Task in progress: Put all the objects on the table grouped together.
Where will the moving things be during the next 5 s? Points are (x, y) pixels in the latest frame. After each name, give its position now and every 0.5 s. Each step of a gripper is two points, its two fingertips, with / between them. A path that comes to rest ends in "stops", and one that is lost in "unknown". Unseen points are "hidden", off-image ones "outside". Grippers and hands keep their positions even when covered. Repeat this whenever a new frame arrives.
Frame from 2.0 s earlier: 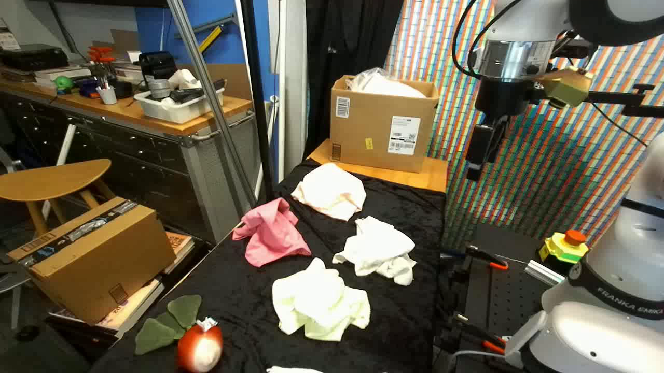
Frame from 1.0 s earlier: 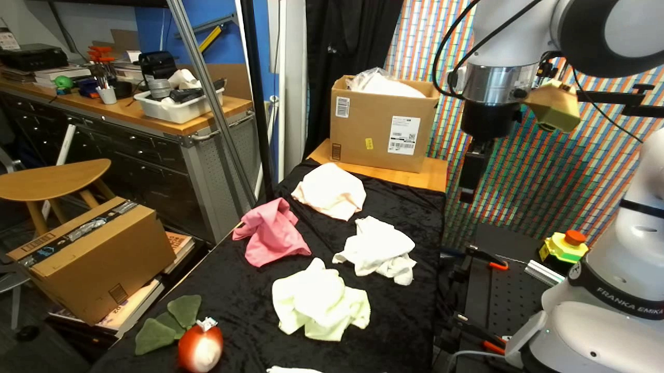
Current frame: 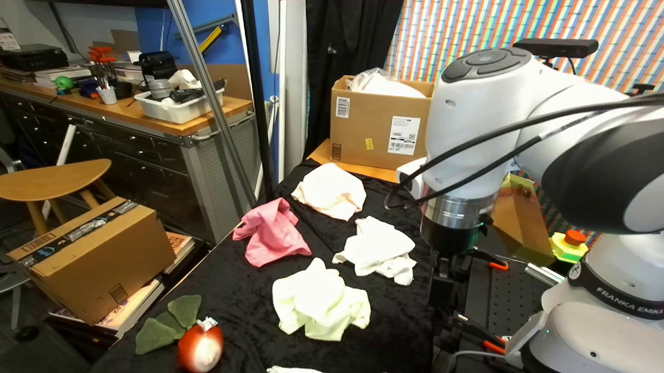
gripper: (437, 258)/(434, 300) (422, 296)/(418, 344) (398, 326)/outside (386, 347)/outside (383, 348)/outside (372, 347)/outside (370, 341)/(374, 368) (368, 352)/outside (361, 359)/outside (358, 361)/outside (359, 365)/outside

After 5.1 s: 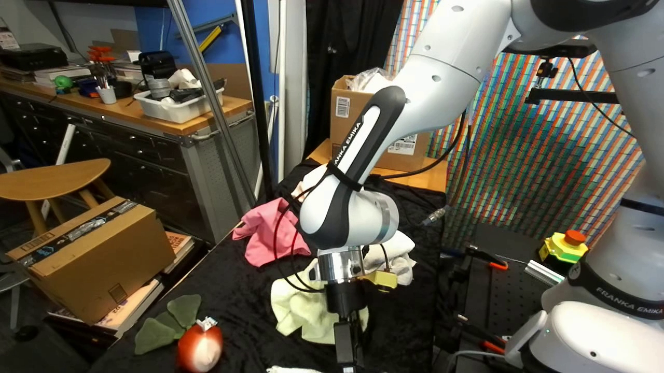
white rope: (296, 371) (296, 371) (296, 371) (296, 371) (296, 371) (296, 371) (296, 371) (296, 371) (296, 371) (297, 359) (302, 320)
gripper: (360, 369)/outside outside outside outside outside outside outside outside outside (327, 359)/(325, 361) (340, 292)/(338, 293)

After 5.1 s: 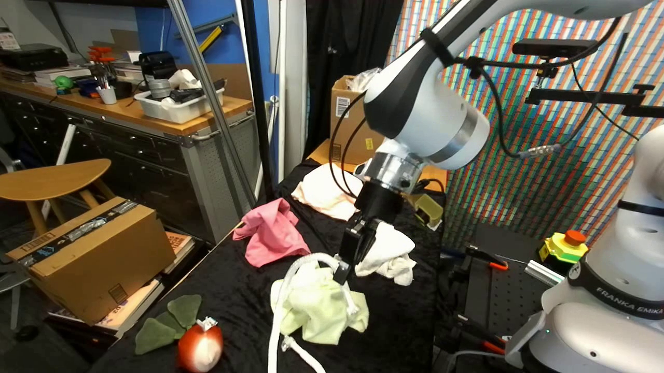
white rope: (303, 315) (320, 270) (336, 226) (344, 223) (352, 221) (356, 240) (361, 258) (363, 273) (357, 272) (350, 275) (344, 280)
gripper: (342, 283)/(340, 283) (358, 212)/(357, 211) (357, 142)/(355, 140) (369, 117)/(366, 115) (377, 144)/(374, 143) (383, 205)/(380, 206) (390, 265)/(389, 268) (401, 274)/(400, 277) (392, 267)/(390, 270) (386, 268)/(377, 283) (391, 247)/(372, 272)

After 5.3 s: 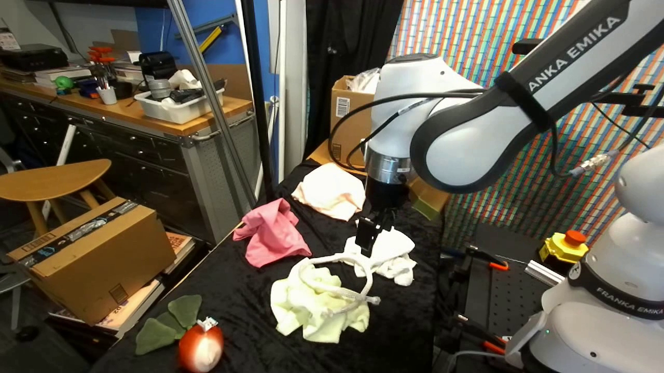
gripper: (385, 230)/(367, 255) (383, 194)/(369, 219) (372, 175)/(357, 198) (343, 179)/(323, 201) (314, 186)/(294, 213) (272, 215)/(251, 250) (232, 274)/(203, 320) (208, 305)/(171, 354) (211, 309)/(174, 355) (221, 312)/(185, 355) (218, 322)/(186, 358)

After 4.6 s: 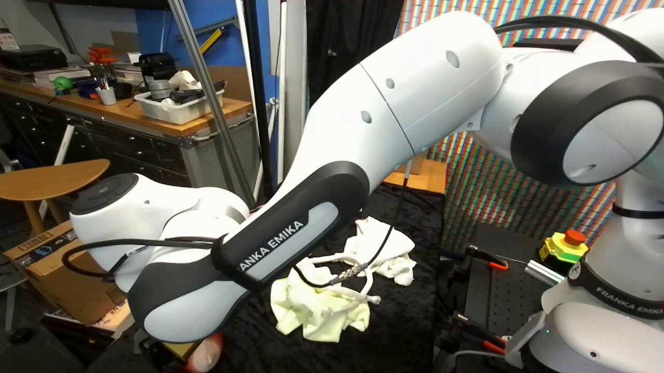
red plush radish with green leaves: (185, 336) (187, 339) (188, 341) (183, 340) (219, 302) (259, 263) (300, 264) (321, 279) (321, 278) (320, 271) (322, 269)
gripper: (221, 314)/(185, 357) (215, 325)/(188, 356) (207, 337)/(199, 346) (199, 336)/(193, 342) (215, 290)/(210, 294) (270, 255)/(265, 258) (321, 259)/(317, 262) (342, 276)/(339, 279) (341, 274)/(338, 278) (340, 263)/(337, 267) (342, 248)/(327, 265)

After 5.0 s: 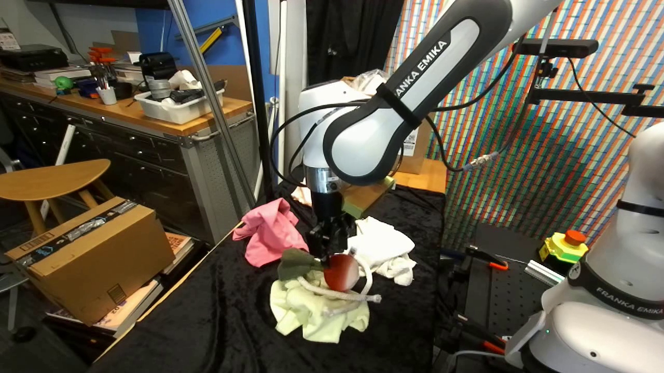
gripper: (342, 248)/(327, 265) (345, 237)/(323, 257) (362, 232)/(337, 247) (385, 233)/(360, 245) (406, 238)/(381, 248) (408, 238)/(384, 245) (405, 246)/(382, 252) (406, 246)/(384, 255) (399, 246)/(378, 255) (387, 248)/(378, 252) (373, 242)/(370, 244)

